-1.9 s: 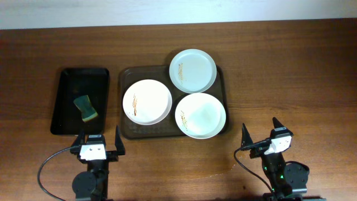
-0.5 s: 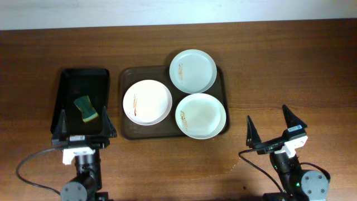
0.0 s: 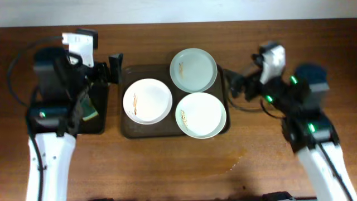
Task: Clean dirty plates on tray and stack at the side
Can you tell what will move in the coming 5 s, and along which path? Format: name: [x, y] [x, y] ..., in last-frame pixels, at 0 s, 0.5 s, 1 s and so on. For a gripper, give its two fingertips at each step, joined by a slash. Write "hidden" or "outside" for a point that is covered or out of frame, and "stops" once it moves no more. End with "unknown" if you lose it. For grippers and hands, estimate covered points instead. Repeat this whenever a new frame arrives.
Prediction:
green and yellow sponge: [86, 108] [86, 108] [86, 108] [86, 108] [87, 109] [87, 109] [93, 101] [101, 88] [115, 88] [136, 110] [137, 83]
robot's left gripper: [87, 50]/[120, 55] [98, 66]/[126, 68] [68, 79]/[97, 70] [67, 84]/[95, 75] [77, 92]/[97, 85] [85, 110]/[93, 106] [87, 96]/[87, 96] [76, 85]/[76, 85] [132, 87]/[132, 87] [139, 112]/[139, 112] [137, 84]/[137, 84]
robot's right gripper: [224, 71]/[250, 57] [177, 62]/[197, 49] [166, 87]/[181, 85] [165, 99]/[174, 99] [168, 100]/[168, 101] [167, 100]/[168, 100] [167, 100]/[168, 100] stops

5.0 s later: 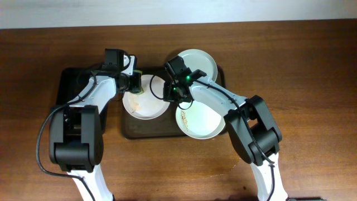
pale pink plate: [146, 97] [145, 96] [145, 98] [146, 103] [143, 100] [141, 101] [141, 100] [140, 103] [140, 103] [145, 103] [155, 79]
green and yellow sponge: [137, 83] [134, 91] [134, 100] [136, 108] [144, 95] [136, 104] [149, 99] [132, 98] [121, 76] [113, 68] [103, 69]
robot's left gripper: [137, 84]/[137, 84] [143, 110]/[143, 110] [141, 77]/[141, 77] [138, 111]/[138, 111] [152, 94]/[152, 94] [130, 110]/[130, 110] [154, 89]/[154, 89] [132, 110]/[132, 110] [124, 68]/[124, 68] [114, 67]/[114, 67] [99, 69]/[99, 69]
robot's right gripper: [169, 98]/[169, 98] [168, 98]/[168, 98] [167, 98]/[167, 98] [167, 99]/[167, 99] [165, 98]/[165, 98] [162, 99]/[162, 99] [162, 99]/[162, 99] [162, 99]/[162, 99] [161, 101]/[161, 101] [164, 102]/[165, 102] [185, 74]/[185, 73]

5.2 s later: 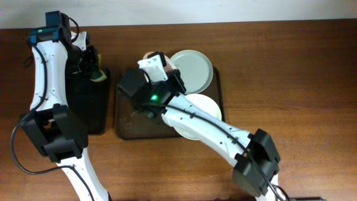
pale pink plate: [159, 68] [160, 74] [162, 79] [202, 79] [251, 90] [261, 92] stops
pale green plate: [196, 117] [196, 117] [196, 117] [196, 117] [196, 117] [196, 117] [196, 117] [196, 117] [164, 105] [154, 106] [147, 106]
green and yellow sponge: [98, 70] [98, 70] [98, 70] [98, 70] [98, 70] [98, 70] [98, 70] [98, 70] [98, 70] [108, 71] [118, 72]
robot's left gripper: [98, 69]/[98, 69] [98, 69]/[98, 69] [98, 69]/[98, 69] [98, 69]/[98, 69] [99, 69]/[99, 69] [99, 69]/[99, 69] [99, 69]/[99, 69] [98, 68]/[98, 68] [98, 68]/[98, 68] [99, 68]/[99, 68] [118, 74]/[118, 74]
robot's right gripper: [178, 72]/[179, 72] [178, 71]/[178, 70] [179, 79]/[179, 79] [262, 74]/[262, 74] [277, 98]/[288, 106] [227, 93]/[238, 97] [213, 111]/[221, 111] [217, 117]/[219, 117] [190, 103]/[190, 103] [170, 111]/[175, 112] [172, 109]/[172, 109]

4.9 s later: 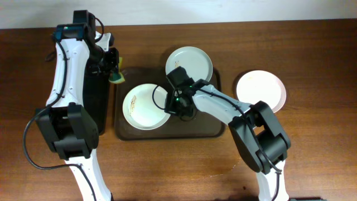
pale green plate: [147, 107] [147, 103] [148, 99] [148, 95] [148, 98] [148, 100] [147, 100] [147, 100] [146, 100] hidden hidden
green and yellow sponge: [117, 71] [126, 75] [134, 79] [143, 83] [144, 93] [144, 100] [144, 93] [144, 86] [140, 83] [128, 85] [117, 88]
robot's left gripper: [117, 71]/[117, 71] [132, 90]/[132, 90] [148, 116]/[148, 116] [141, 83]/[141, 83] [131, 116]/[131, 116] [148, 93]/[148, 93] [130, 110]/[130, 110] [151, 98]/[151, 98] [129, 73]/[129, 73] [113, 88]/[113, 88] [112, 88]/[112, 88]
robot's right gripper: [170, 112]/[170, 112] [170, 107]/[170, 107] [170, 107]/[170, 107] [170, 104]/[170, 105] [167, 108]/[167, 108] [170, 106]/[170, 106] [166, 109]/[167, 109] [168, 107]/[168, 107] [168, 107]/[169, 107] [180, 101]/[181, 101] [211, 80]/[211, 80]

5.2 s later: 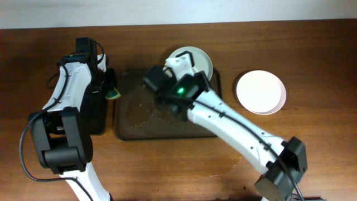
pale green plate: hidden hidden [246, 71] [261, 92] stops
pale blue plate: [189, 69] [189, 69] [189, 69] [189, 69] [189, 69] [170, 95] [162, 101] [158, 102] [156, 103] [157, 101] [156, 104]
green and yellow sponge: [112, 89] [112, 89] [112, 89] [112, 89] [112, 88] [112, 88] [114, 86] [115, 84] [146, 87] [154, 100] [149, 104]
robot's left gripper: [112, 88]/[112, 88] [112, 87]/[112, 87] [112, 87]/[112, 87] [112, 87]/[112, 87] [112, 86]/[112, 86] [112, 86]/[112, 86] [112, 86]/[112, 86] [116, 83]/[116, 83] [143, 97]/[143, 97] [156, 100]/[156, 100] [143, 105]/[143, 105]
robot's right gripper: [202, 79]/[202, 79] [199, 79]/[199, 79] [283, 77]/[283, 78] [276, 92]/[287, 98] [211, 72]/[218, 77] [193, 104]/[193, 104] [181, 97]/[193, 99] [180, 104]/[180, 104] stops

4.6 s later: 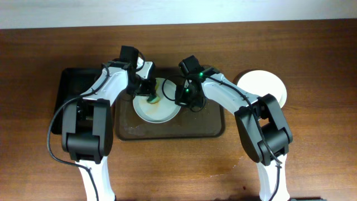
pale blue plate: [157, 100] [156, 105] [158, 98] [158, 104] [157, 103] [155, 108] [159, 100] [158, 99] [177, 91] [196, 83] [194, 73]
green and yellow sponge: [153, 93] [148, 107] [149, 85] [146, 105] [154, 91] [139, 107] [148, 95] [135, 77] [135, 74] stops
robot's left gripper: [154, 92]/[154, 92] [150, 107]/[150, 107] [150, 86]/[150, 86] [148, 106]/[148, 106] [153, 89]/[153, 89] [141, 108]/[141, 108] [150, 95]/[150, 95] [137, 77]/[137, 77] [137, 73]/[137, 73] stops
robot's right gripper: [179, 105]/[179, 105] [179, 105]/[179, 105] [180, 104]/[180, 104] [180, 104]/[180, 104] [179, 104]/[179, 104] [178, 105]/[178, 105] [181, 103]/[181, 103] [177, 101]/[181, 102] [181, 102]/[181, 102] [217, 78]/[218, 78] [211, 73]/[211, 73]

